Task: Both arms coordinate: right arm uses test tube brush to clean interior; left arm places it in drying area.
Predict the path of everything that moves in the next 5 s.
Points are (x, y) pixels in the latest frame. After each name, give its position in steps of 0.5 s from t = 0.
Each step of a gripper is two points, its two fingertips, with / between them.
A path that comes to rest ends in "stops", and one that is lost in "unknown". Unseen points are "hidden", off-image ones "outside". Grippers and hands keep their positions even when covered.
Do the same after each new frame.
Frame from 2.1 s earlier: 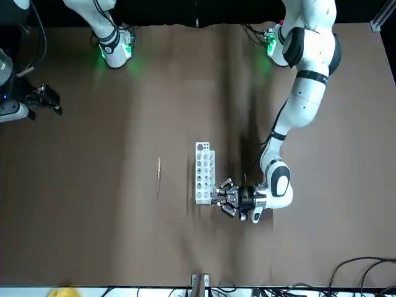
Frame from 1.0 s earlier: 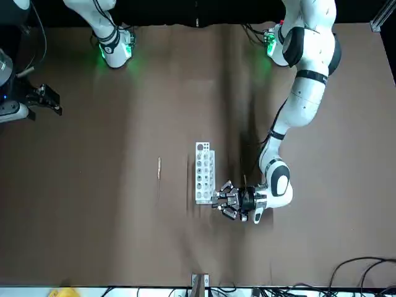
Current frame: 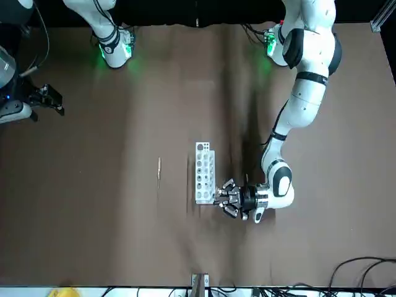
right gripper: (216, 191)/(214, 203) (215, 189)/(213, 200) (214, 187)/(212, 199) (214, 187)/(212, 198) (214, 185)/(212, 196) (214, 185)/(212, 196) stops

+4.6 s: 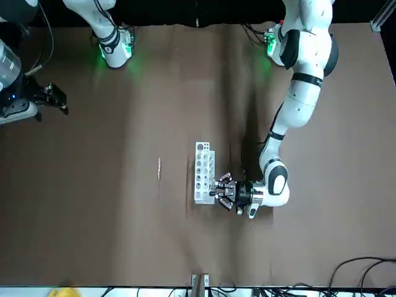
right gripper: (212, 184)/(210, 194) (211, 184)/(210, 194) (211, 183)/(209, 193) (211, 183)/(210, 193) (212, 183)/(210, 194) (212, 183)/(210, 193) (213, 183)/(211, 196) (214, 182)/(213, 201) (215, 181)/(215, 205) (243, 176)/(238, 198) (295, 152)/(284, 164)

